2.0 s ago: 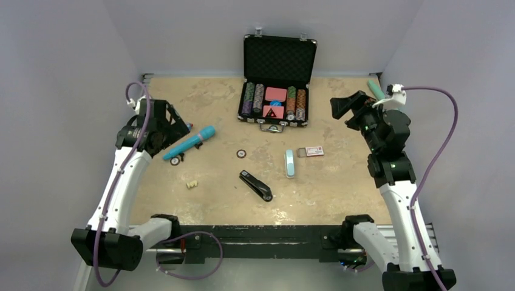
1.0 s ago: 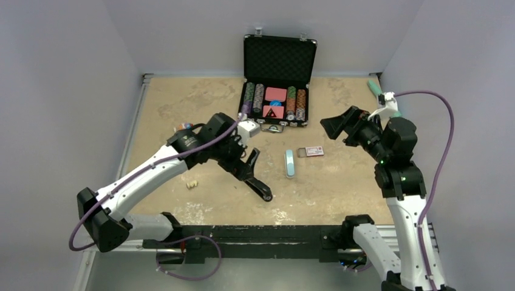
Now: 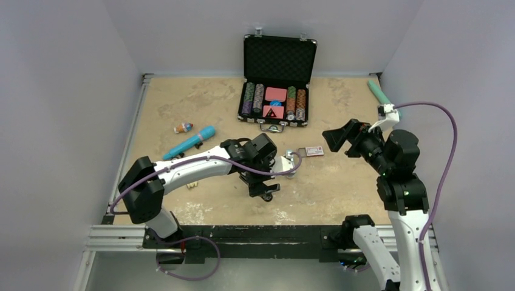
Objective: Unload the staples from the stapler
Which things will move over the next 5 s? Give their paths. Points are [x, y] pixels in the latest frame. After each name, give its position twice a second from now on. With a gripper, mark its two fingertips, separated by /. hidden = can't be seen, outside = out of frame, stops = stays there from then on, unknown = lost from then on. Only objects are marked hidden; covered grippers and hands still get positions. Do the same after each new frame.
black stapler: [256, 186] [256, 186] [258, 188] [259, 188] [259, 183] [260, 166] [268, 158] [278, 146] [283, 136] stops
robot's left gripper: [261, 172]/[263, 195] [262, 178]/[263, 192] [263, 178]/[265, 191] [263, 183]/[265, 189] [262, 177]/[265, 182] [260, 157]/[265, 160] [264, 149]/[268, 147] [275, 135]/[277, 132] [281, 127]/[282, 123] [283, 122]/[283, 118] [284, 122]/[284, 118]
robot's right gripper: [325, 131]/[345, 133] [323, 132]/[343, 135] [322, 133]/[342, 136] [321, 135]/[340, 138] [320, 130]/[339, 134] [313, 126]/[328, 128] [307, 129]/[318, 128] [303, 126]/[306, 128] [297, 121]/[298, 124] [291, 114]/[291, 118] [288, 110]/[287, 113]

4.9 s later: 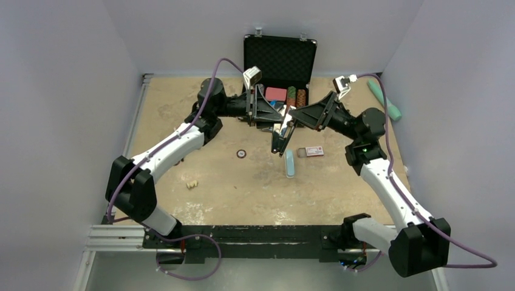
black stapler: [282, 133] [282, 135] [280, 140] [276, 147] [270, 157] [264, 166] [256, 163] [251, 167] [219, 196] [206, 208] [206, 208]
light blue stapler: [290, 163] [290, 163] [290, 163] [290, 163] [290, 163] [290, 163] [290, 163] [290, 163] [326, 167] [341, 168] [341, 168]
robot's left gripper: [284, 122]/[284, 118] [284, 123]/[284, 119] [282, 126]/[283, 123] [274, 139]/[274, 134] [261, 152]/[263, 146] [248, 168]/[251, 161] [230, 173]/[235, 165] [221, 180]/[225, 173] [210, 197]/[210, 197] [206, 181]/[206, 181] [197, 173]/[210, 169]
robot's right gripper: [289, 111]/[289, 113] [287, 111]/[286, 112] [286, 115]/[287, 118] [284, 128]/[286, 133] [280, 139]/[282, 146] [276, 152]/[279, 158] [274, 147]/[279, 154] [275, 153]/[280, 160] [289, 163]/[289, 163] [283, 152]/[283, 152] [278, 136]/[287, 140]

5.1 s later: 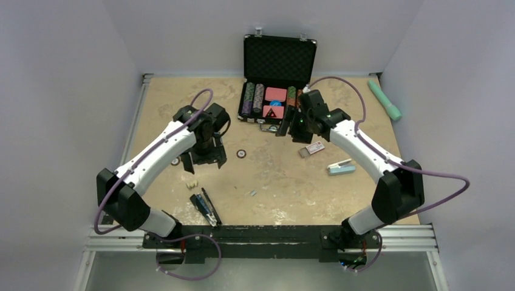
black stapler: [206, 208] [206, 208] [206, 208] [204, 205] [217, 168] stops
robot's left gripper: [194, 173]/[217, 168] [197, 190]/[215, 187] [202, 198]/[214, 196] [205, 201]/[205, 201] [221, 159]/[222, 159] [219, 160]/[224, 161] [223, 132]/[241, 138] [250, 143]/[266, 149] [246, 150]/[261, 156] [247, 151]/[262, 158] [249, 152]/[263, 159]
robot's right gripper: [278, 134]/[293, 139] [283, 139]/[300, 143] [286, 143]/[302, 148] [285, 146]/[301, 150] [286, 145]/[301, 149] [288, 145]/[307, 150] [295, 129]/[319, 133] [346, 132]/[363, 146] [338, 141]/[350, 154] [343, 147]/[354, 159] [343, 152]/[348, 159]

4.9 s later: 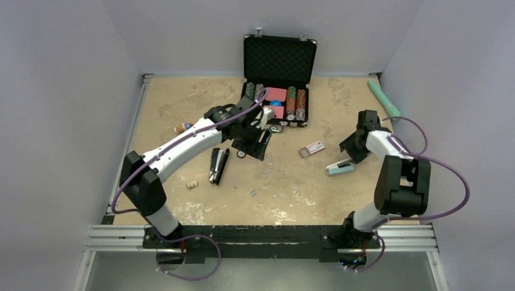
light blue stapler: [341, 168] [336, 166] [319, 142] [306, 120] [301, 123] [298, 125] [296, 127] [285, 133] [279, 134] [274, 135] [273, 136]
robot's left gripper: [249, 152]/[263, 159] [249, 153]/[268, 161] [262, 141]/[280, 148] [279, 124]/[292, 126] [286, 121]/[299, 124] [293, 119]/[306, 123] [295, 123]/[302, 125] [285, 135]/[291, 135] [277, 136]/[282, 136] stops
robot's right gripper: [343, 151]/[350, 160] [338, 156]/[338, 156] [320, 128]/[320, 128] [305, 101]/[305, 101] [299, 102]/[299, 103] [299, 103]/[299, 104] [295, 101]/[301, 106] [306, 106]/[316, 111] [296, 122]/[301, 125] [288, 122]/[292, 126] [285, 123]/[288, 127]

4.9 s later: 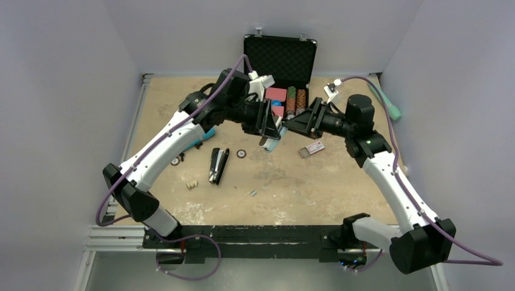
light blue stapler: [274, 135] [271, 138] [265, 145] [257, 148] [257, 147] [259, 156] [261, 158] [267, 158] [272, 159] stops
robot's left gripper: [274, 136]/[280, 137] [272, 138]/[278, 139] [267, 144]/[274, 145] [254, 149]/[260, 151] [261, 131]/[268, 133] [261, 143]/[268, 144] [263, 157]/[270, 158] [261, 158]/[268, 159] [270, 158]/[275, 158] stops
robot's right gripper: [285, 123]/[288, 127] [285, 126]/[286, 128] [281, 135]/[282, 136] [265, 143]/[267, 144] [261, 157]/[261, 157] [261, 172]/[261, 172] [261, 186]/[261, 186] [285, 146]/[292, 151] [279, 142]/[286, 146] [273, 141]/[279, 144] [270, 143]/[277, 147]

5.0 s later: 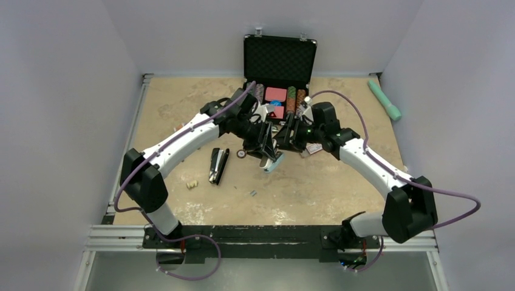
light blue stapler: [272, 160] [274, 151] [269, 157] [265, 174] [251, 162] [247, 148] [253, 152] [257, 151] [266, 146] [273, 140] [277, 138]
robot's left gripper: [270, 159]/[276, 158] [271, 144]/[277, 143] [263, 152]/[271, 151] [258, 171]/[265, 170] [242, 149]/[249, 149] [239, 145]/[245, 146] [252, 150]/[260, 151] [255, 147]/[263, 148] [266, 143]/[273, 144] [272, 131]/[278, 132] [276, 124]/[282, 123]
robot's right gripper: [270, 143]/[278, 148] [270, 149]/[276, 156] [262, 157]/[269, 163] [260, 179]/[265, 185] [267, 195]/[267, 195] [266, 196]/[266, 196] [273, 164]/[277, 166] [281, 159]/[288, 162] [275, 144]/[281, 149] [275, 138]/[279, 142] [271, 137]/[273, 141]

